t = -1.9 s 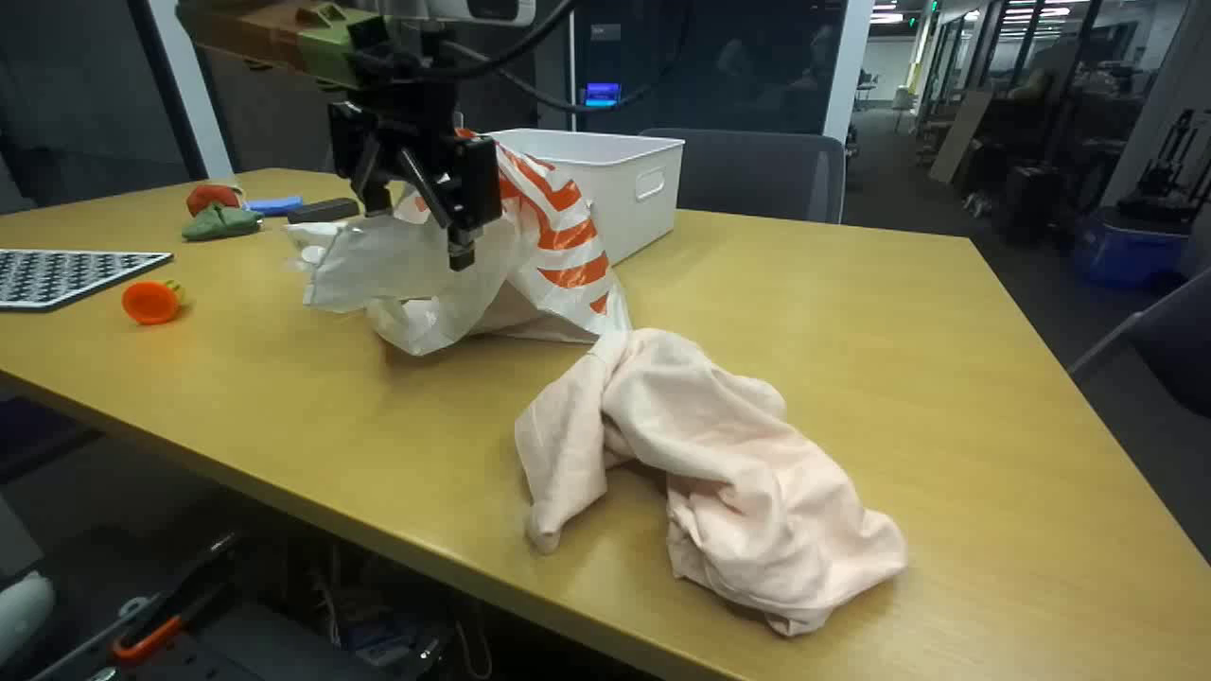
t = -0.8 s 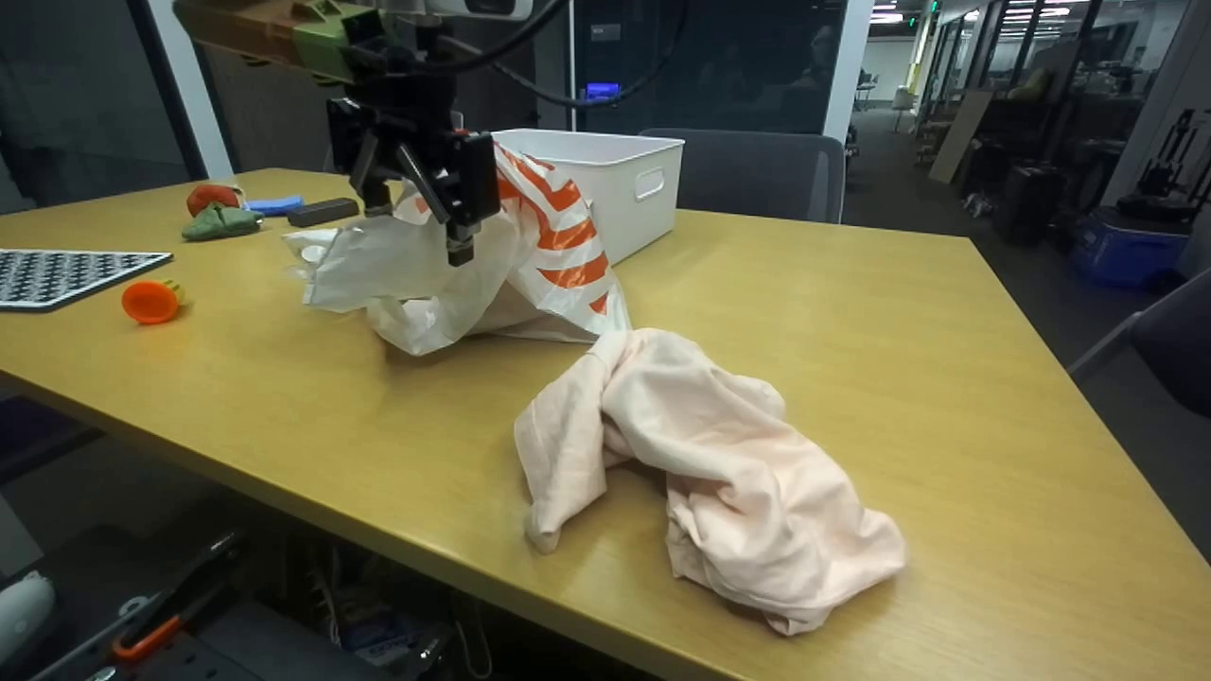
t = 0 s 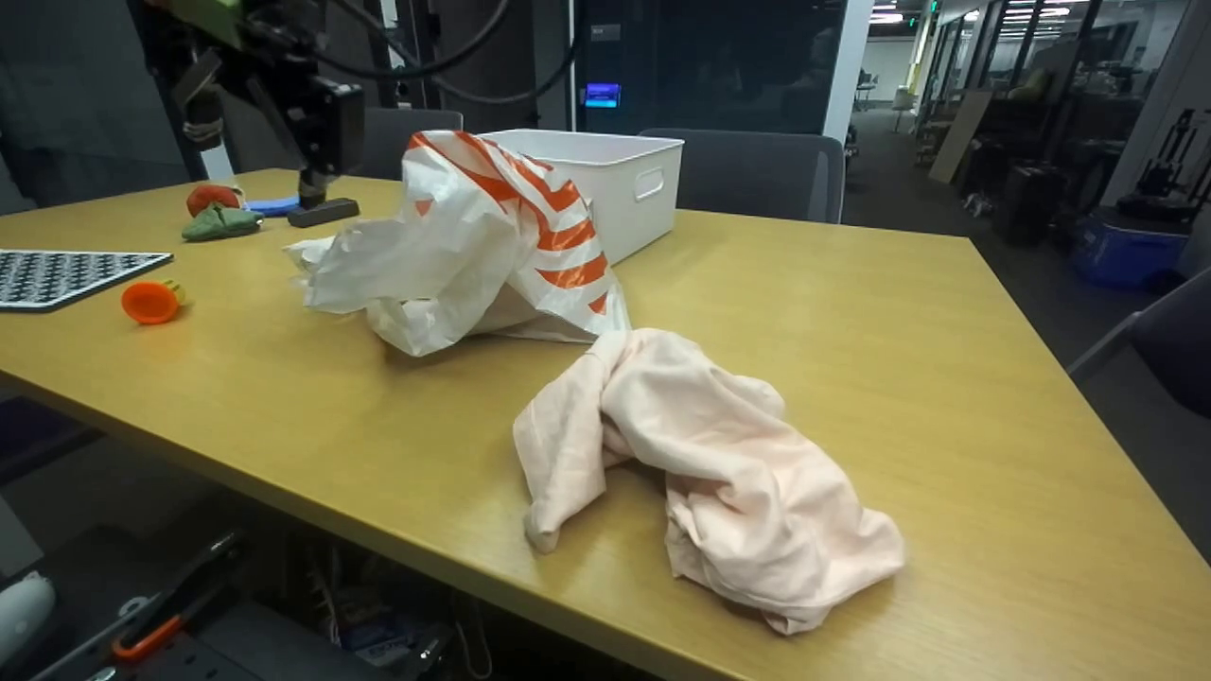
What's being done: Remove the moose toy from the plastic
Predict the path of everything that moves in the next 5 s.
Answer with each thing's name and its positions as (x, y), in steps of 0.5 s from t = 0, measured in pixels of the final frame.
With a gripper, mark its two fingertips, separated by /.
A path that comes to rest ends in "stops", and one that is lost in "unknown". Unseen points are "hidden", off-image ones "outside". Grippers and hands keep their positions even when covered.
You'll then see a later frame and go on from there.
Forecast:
white and orange plastic bag: (477, 255) (477, 255) (478, 259) (482, 263) (484, 265) (478, 257) (471, 247) (464, 237) (460, 231) (469, 244) (477, 257)
gripper: (311, 206)/(212, 154) (345, 258)/(259, 228) (416, 273)/(347, 259) (419, 283)/(372, 273) (400, 276)/(391, 274) (406, 250)/(403, 249) (432, 179)/(429, 178) (428, 154)/(425, 153) (428, 157)/(398, 150) (411, 130)/(349, 112) (348, 214)/(279, 178)

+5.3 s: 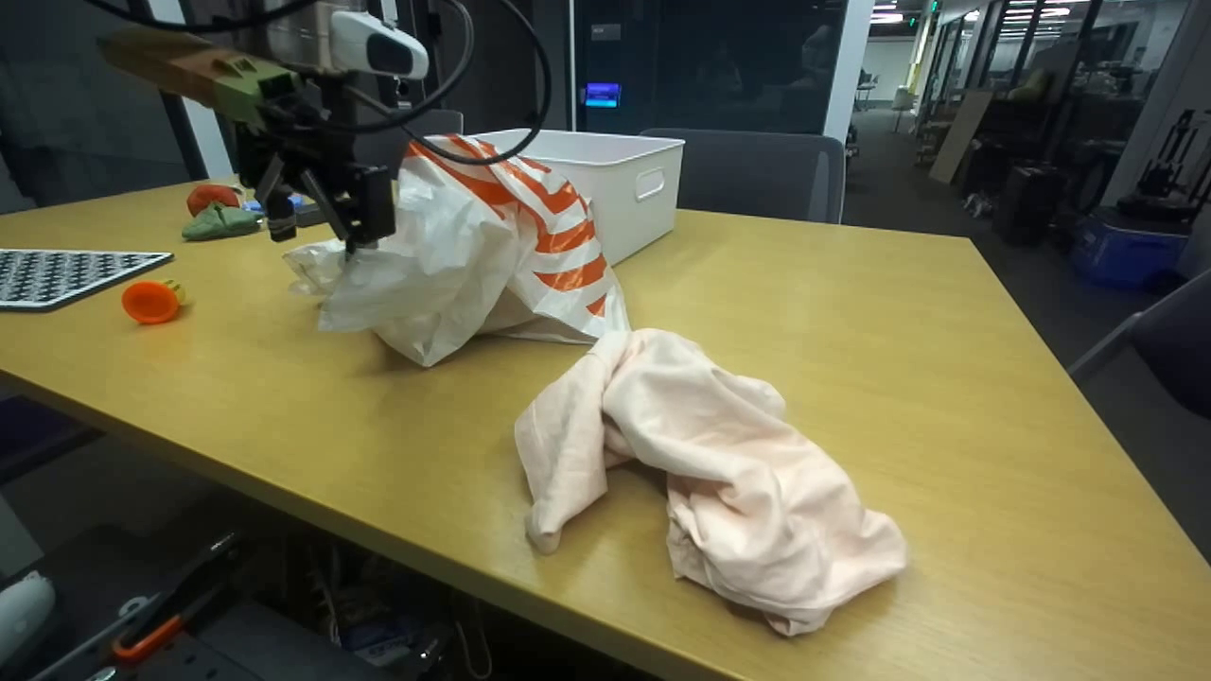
white and orange plastic bag: (477, 259) (478, 261) (490, 264) (492, 257) (492, 249) (493, 244) (501, 253) (529, 255) (536, 256) stops
gripper: (357, 274)/(287, 243) (411, 277)/(344, 252) (490, 296)/(421, 291) (502, 266)/(438, 269) (475, 279)/(415, 268) (501, 249)/(440, 244) (521, 284)/(456, 292) (569, 272)/(506, 298) (574, 292)/(515, 308) (567, 297)/(543, 303) (560, 294)/(552, 296)

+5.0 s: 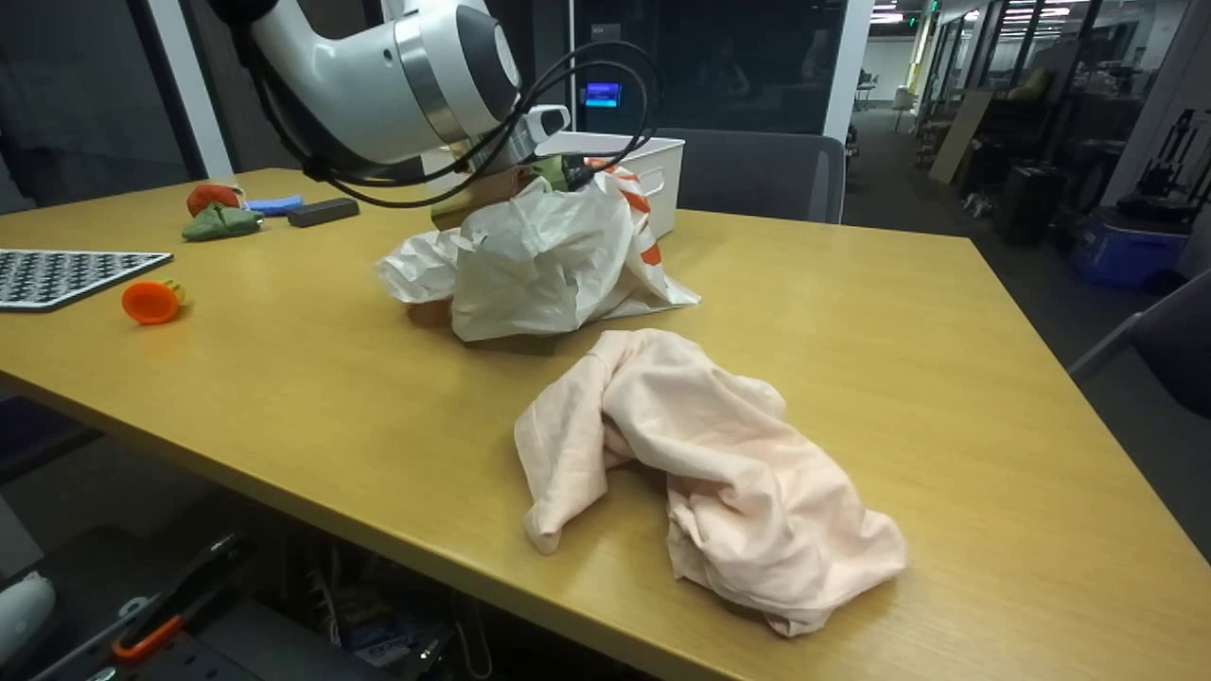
white and orange plastic bag: (543, 257) (503, 236) (463, 215) (451, 203) (429, 196) (379, 221) (363, 245) (426, 265) (444, 260) (429, 244) (450, 250)
brown plush moose: hidden hidden hidden hidden (428, 208) hidden (349, 222) (441, 248) (447, 201) (407, 115) (433, 54)
gripper: (560, 294)/(552, 296) (559, 278)/(551, 280) (484, 285)/(475, 286) (452, 253)/(443, 251) (418, 179)/(410, 175) (341, 190)/(332, 186) (327, 244)/(318, 240) (472, 296)/(464, 295) (484, 216)/(476, 221) (346, 44)/(340, 60) outside

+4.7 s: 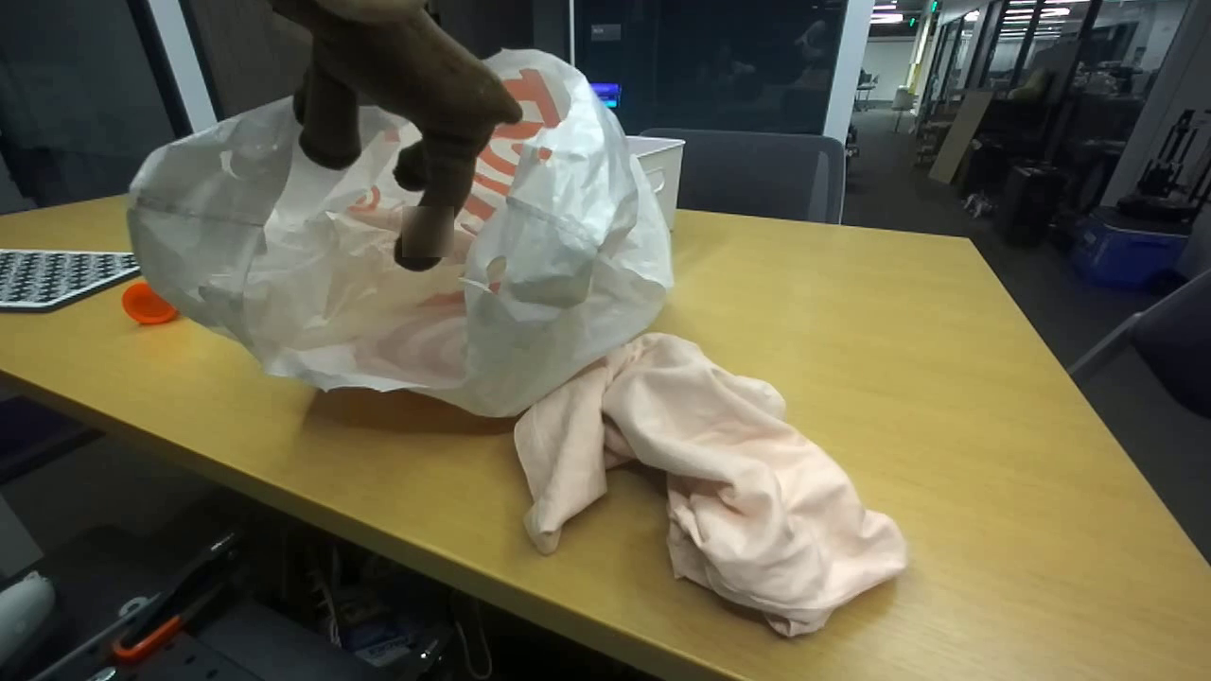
white and orange plastic bag: (424, 238) (463, 256) (483, 267) (454, 264) (403, 241) (414, 218) (423, 216) (423, 223) stops
brown plush moose: (394, 87) (453, 37) (455, 9) (369, 29) (339, 77) (381, 82) (348, 86) (271, 95) (194, 105) (159, 183) (160, 280)
orange toy carrot piece: (153, 301) (153, 301) (153, 301) (153, 301) (153, 301) (153, 301) (153, 301) (153, 301) (153, 301) (151, 301) (115, 304)
gripper: outside outside outside outside/(337, 4) (317, 86)/(313, 90) (405, 90)/(399, 92) (372, 59)/(364, 58) (293, 65)/(284, 61) (214, 110)/(203, 105) (180, 195)/(159, 188) (219, 222)/(143, 196)

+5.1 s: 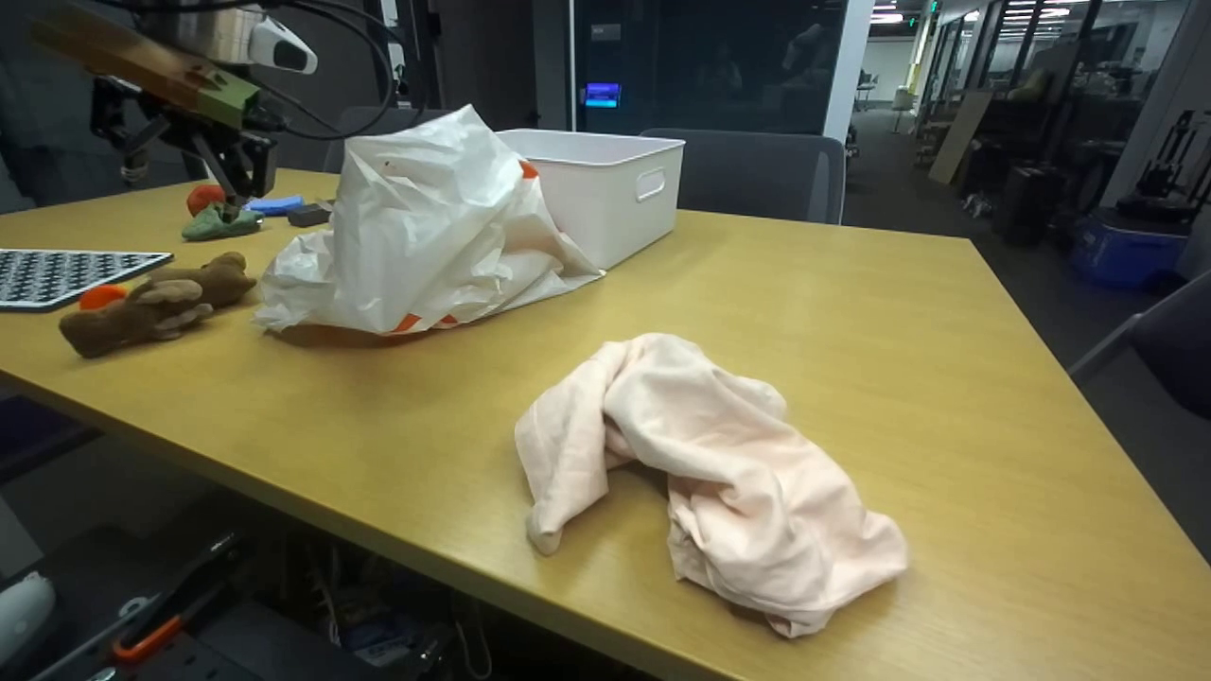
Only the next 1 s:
gripper: (228, 220)/(140, 188) (256, 213)/(173, 182) (326, 139)/(248, 106)

